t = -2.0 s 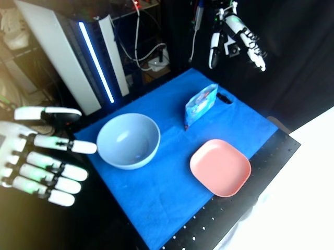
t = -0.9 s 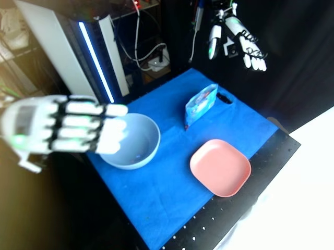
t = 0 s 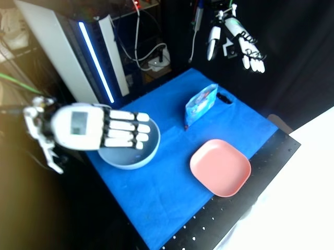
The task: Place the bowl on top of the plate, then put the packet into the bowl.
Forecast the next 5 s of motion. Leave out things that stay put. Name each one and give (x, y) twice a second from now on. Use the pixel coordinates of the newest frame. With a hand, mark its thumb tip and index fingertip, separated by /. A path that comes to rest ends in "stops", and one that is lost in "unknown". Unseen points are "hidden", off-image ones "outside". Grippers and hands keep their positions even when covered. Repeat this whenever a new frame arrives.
light blue bowl: (128, 141) (128, 142) (124, 143) (122, 148) (130, 150) (146, 149) (177, 149) (216, 149) (220, 163) (225, 162) (231, 159)
left robot hand: (111, 109)/(149, 118) (106, 125)/(142, 139) (109, 124)/(133, 134) (121, 118)/(132, 136) (128, 116)/(140, 131) (142, 111)/(155, 126) (174, 106)/(184, 123) (211, 108)/(223, 121) (214, 122)/(226, 139) (213, 124)/(226, 140) (208, 119)/(243, 134)
right robot hand: (209, 60)/(247, 68) (209, 61)/(247, 69) (210, 61)/(246, 69) (209, 62)/(245, 69) (209, 62)/(245, 69) (208, 61)/(246, 69) (207, 59)/(246, 69) (208, 59)/(246, 70) (206, 62)/(244, 73) stops

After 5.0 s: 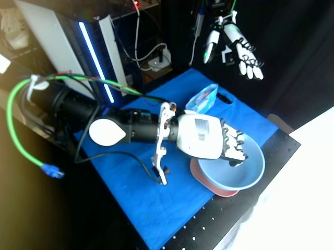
blue plastic packet: (201, 106) (201, 106) (201, 106) (201, 106) (201, 106) (206, 99) (215, 87) (224, 75) (233, 90) (237, 116) (229, 151)
left robot hand: (208, 119)/(243, 134) (202, 115)/(243, 132) (191, 109)/(237, 129) (162, 101)/(204, 123) (140, 93)/(178, 108) (133, 91)/(168, 103) (133, 94)/(167, 107) (133, 96)/(166, 112) (135, 99)/(167, 113) (136, 103)/(168, 116) (137, 105)/(170, 120)
right robot hand: (205, 63)/(243, 74) (205, 64)/(244, 74) (203, 67)/(244, 74) (195, 72)/(240, 79) (190, 88)/(226, 105) (195, 91)/(219, 113) (208, 80)/(222, 99) (221, 70)/(225, 85) (230, 82)/(233, 100) (234, 104)/(245, 126) (226, 126)/(254, 152)

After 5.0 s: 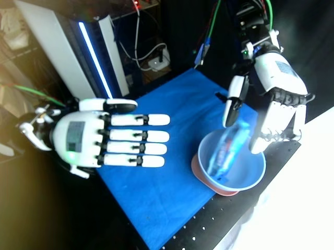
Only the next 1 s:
left robot hand: (137, 105)/(170, 120) (136, 107)/(168, 120) (127, 105)/(158, 119)
right robot hand: (226, 126)/(254, 152) (216, 108)/(268, 133) (211, 74)/(271, 74)

